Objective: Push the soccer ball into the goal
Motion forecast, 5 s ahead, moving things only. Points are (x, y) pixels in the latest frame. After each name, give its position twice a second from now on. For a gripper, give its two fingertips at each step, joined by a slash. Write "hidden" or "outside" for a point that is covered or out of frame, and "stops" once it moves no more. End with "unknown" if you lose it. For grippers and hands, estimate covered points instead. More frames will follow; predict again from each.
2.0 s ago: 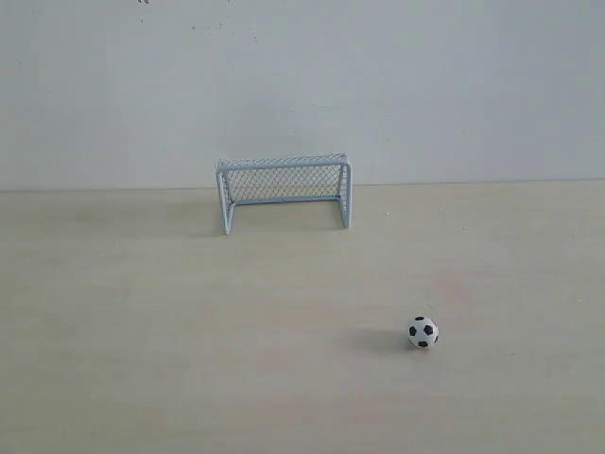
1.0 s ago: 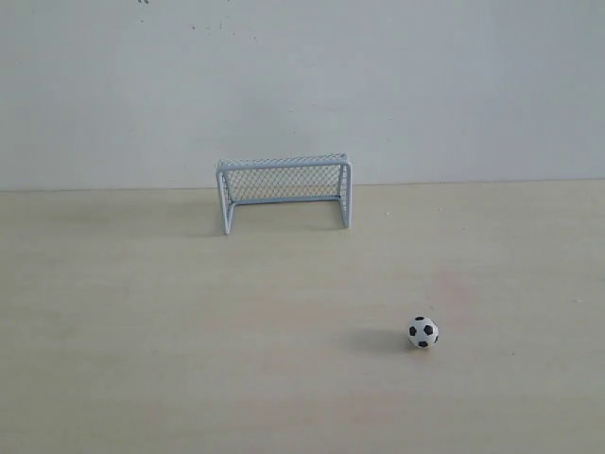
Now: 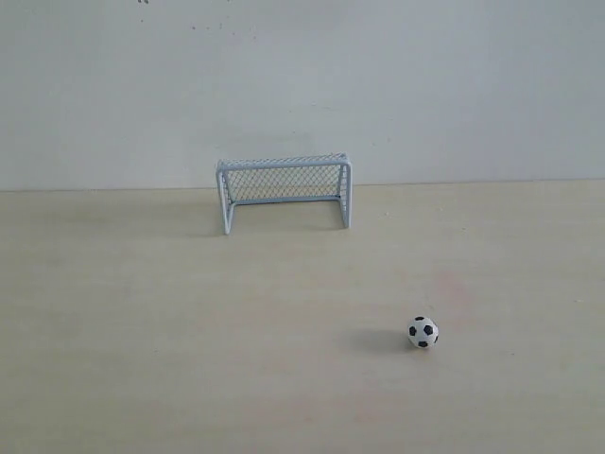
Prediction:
robot's right gripper: outside (579, 225)/(579, 225) (483, 320)/(483, 320) (477, 320)/(477, 319) (477, 319)/(477, 318) (466, 299)/(466, 299) (450, 290)/(450, 290) (503, 252)/(503, 251) (572, 213)/(572, 213) (519, 246)/(519, 246) (490, 324)/(490, 324)

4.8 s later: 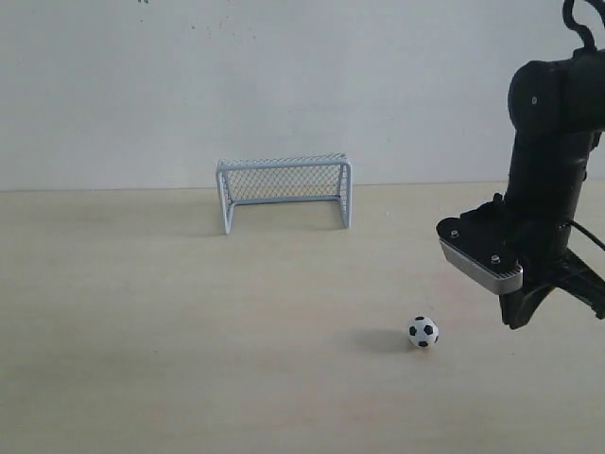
small black and white soccer ball: (423, 332) (423, 332) (423, 332) (423, 332) (423, 332) (423, 332) (423, 332) (423, 332) (376, 303) (247, 227) (270, 257)
robot's right gripper: (514, 319)/(514, 319) (473, 327)/(472, 327) (466, 349)/(466, 349) (465, 352)/(464, 352) (457, 353)/(457, 353) (455, 361)/(455, 361) (460, 348)/(459, 348) (468, 358)/(467, 358) (377, 284)/(377, 283) (452, 141)/(452, 141) outside

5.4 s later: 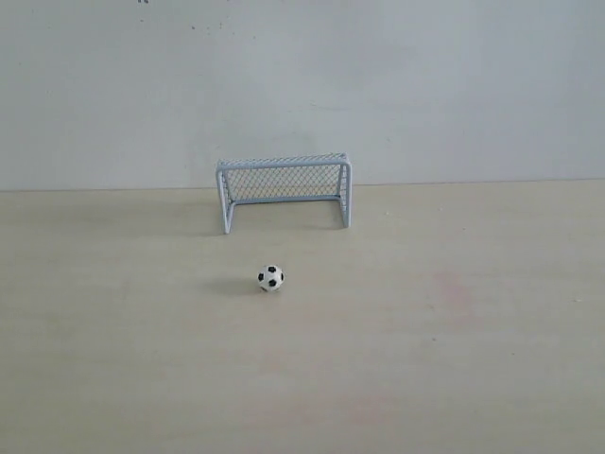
small black and white soccer ball: (270, 278) (260, 313) (245, 355) (219, 417) (204, 452) hidden hidden hidden hidden hidden hidden
robot's right gripper: outside (584, 218)/(584, 218) outside outside outside outside outside outside outside stops

